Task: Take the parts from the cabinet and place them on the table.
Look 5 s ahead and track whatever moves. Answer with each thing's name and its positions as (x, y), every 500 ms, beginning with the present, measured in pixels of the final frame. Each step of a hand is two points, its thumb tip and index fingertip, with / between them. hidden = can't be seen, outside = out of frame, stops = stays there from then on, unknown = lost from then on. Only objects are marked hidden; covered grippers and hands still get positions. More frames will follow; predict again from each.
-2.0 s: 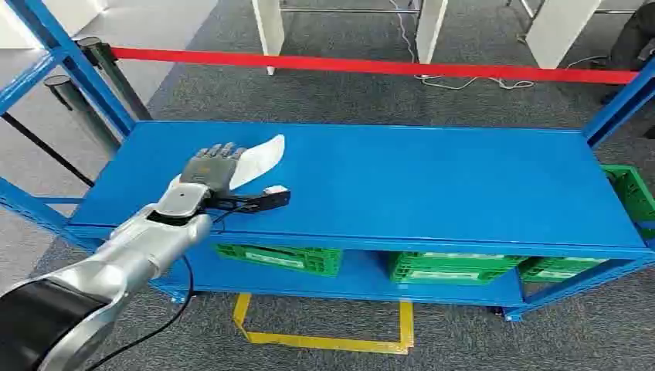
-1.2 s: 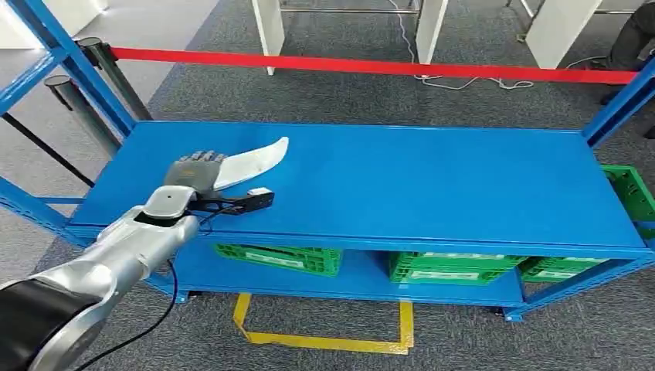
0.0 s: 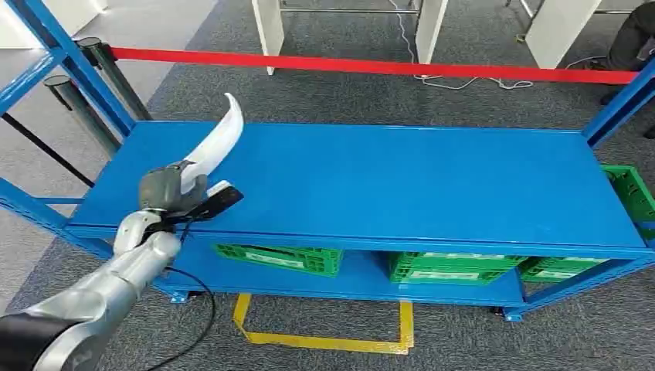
white curved plastic cover: (201, 155) (162, 127) (53, 167) (61, 177) (68, 182) (75, 181) (77, 180) (79, 180) (79, 184) (78, 188) (77, 191)
left robot hand: (201, 176)/(193, 163) (180, 161)/(159, 153) (67, 209)/(43, 199) (81, 226)/(55, 215) (92, 237)/(64, 226) (98, 239)/(71, 226) (99, 239)/(72, 226) (101, 239)/(74, 227) (105, 244)/(77, 231) (103, 248)/(75, 236) (101, 253)/(73, 240)

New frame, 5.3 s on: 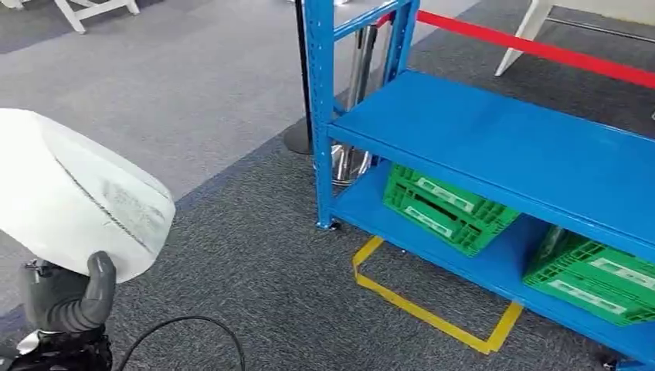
left robot hand: (99, 255)/(72, 243) (104, 259)/(77, 247) (104, 259)/(76, 247) (102, 258)/(75, 245) (100, 252)/(73, 239) (108, 250)/(80, 238) (115, 249)/(88, 236) (112, 249)/(84, 238) (103, 250)/(75, 239) stops

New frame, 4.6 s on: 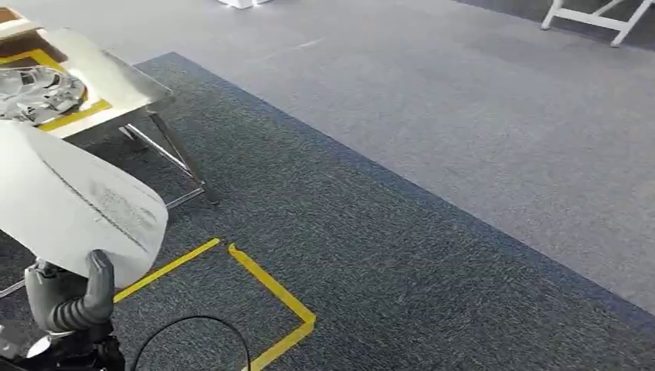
white curved plastic cover: (71, 203) (71, 199) (63, 207) (61, 205) (53, 203) (61, 197) (57, 199) (54, 200) (50, 200) (47, 201) (44, 202)
left robot hand: (97, 253)/(70, 244) (100, 249)/(73, 239) (93, 257)/(66, 248) (91, 255)/(63, 246) (79, 258)/(52, 248) (87, 259)/(59, 247) (82, 259)/(54, 248) (79, 258)/(51, 247) (75, 257)/(48, 247) (71, 255)/(44, 247) (67, 254)/(40, 246)

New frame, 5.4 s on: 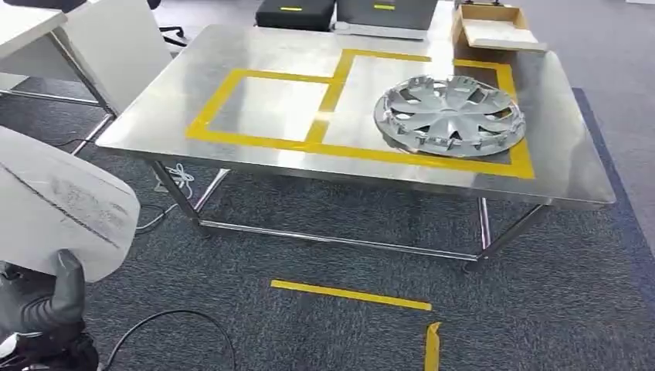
white curved plastic cover: (42, 202) (42, 205) (37, 213) (30, 217) (28, 214) (29, 212) (50, 208) (76, 207) (71, 209) (39, 197) (7, 155)
left robot hand: (63, 253)/(37, 246) (63, 257)/(37, 249) (58, 262)/(31, 255) (50, 266)/(24, 259) (45, 264)/(19, 257) (46, 262)/(20, 255) (75, 261)/(47, 252) (107, 262)/(78, 250) (103, 264)/(74, 252) (60, 243)/(42, 232) (10, 181)/(7, 167)

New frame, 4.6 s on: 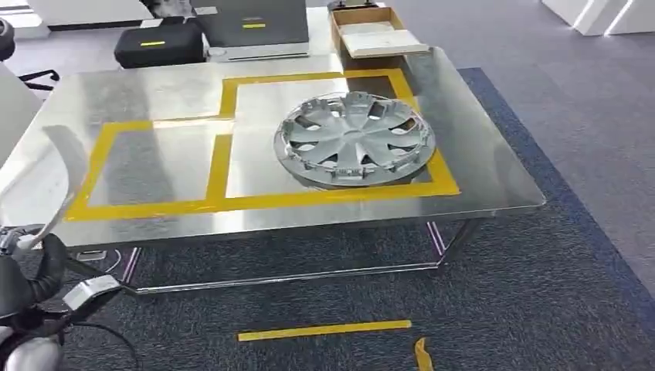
white curved plastic cover: (33, 195) (0, 146) (43, 108) (103, 79) (153, 68) (140, 68) (146, 149) (167, 156) (166, 140) (175, 128) (174, 115)
left robot hand: (50, 238)/(36, 228) (0, 167)/(0, 152) (42, 137)/(35, 119) (97, 109)/(89, 89) (141, 95)/(138, 74) (122, 94)/(125, 72) (151, 103)/(123, 51) (169, 104)/(133, 50) (164, 112)/(131, 64) (145, 123)/(112, 81) (107, 137)/(72, 101)

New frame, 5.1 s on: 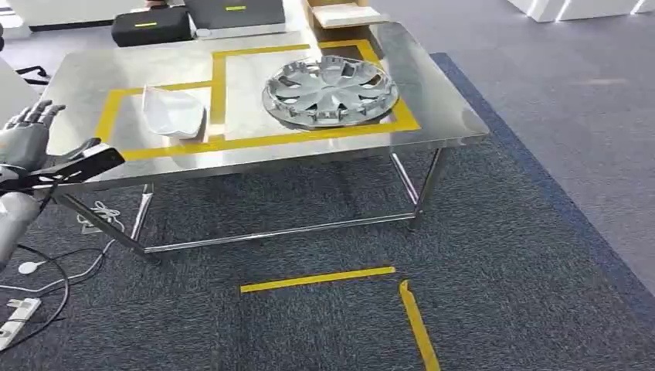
white curved plastic cover: (172, 112) (192, 91) (185, 83) (175, 67) (119, 75) (35, 94) (0, 105) hidden hidden hidden hidden
left robot hand: (99, 140)/(63, 106) (90, 212)/(73, 185) outside outside outside outside outside outside outside outside outside

